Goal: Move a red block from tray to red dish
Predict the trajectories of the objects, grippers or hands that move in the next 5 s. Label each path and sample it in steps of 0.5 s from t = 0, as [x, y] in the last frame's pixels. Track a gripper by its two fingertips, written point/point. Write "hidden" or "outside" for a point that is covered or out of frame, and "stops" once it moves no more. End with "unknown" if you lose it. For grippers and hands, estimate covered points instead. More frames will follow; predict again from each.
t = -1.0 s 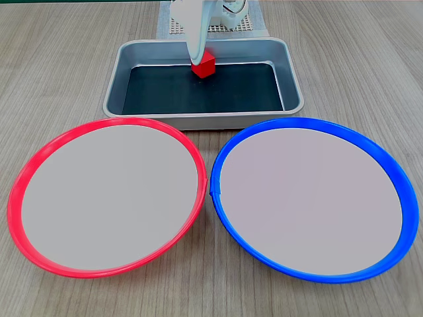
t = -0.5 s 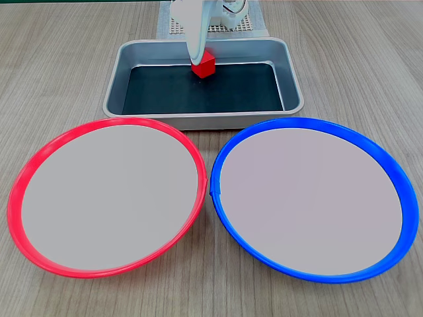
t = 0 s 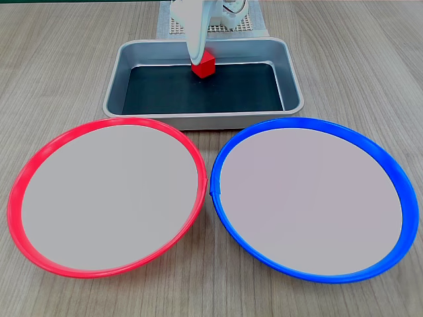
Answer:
red block: [203, 64] [203, 64] [203, 64] [203, 64] [205, 66] [209, 73] [206, 77] [193, 69] [139, 77] [138, 225] [122, 207]
white robot gripper: [196, 64]/[198, 63] [197, 40]/[200, 38] outside [179, 53]/[210, 43] [184, 69]/[213, 60] [186, 69]/[215, 59] [187, 79]/[213, 68] [180, 70]/[204, 63] [123, 54]/[161, 59] [111, 88]/[158, 94] [160, 4]/[164, 10]

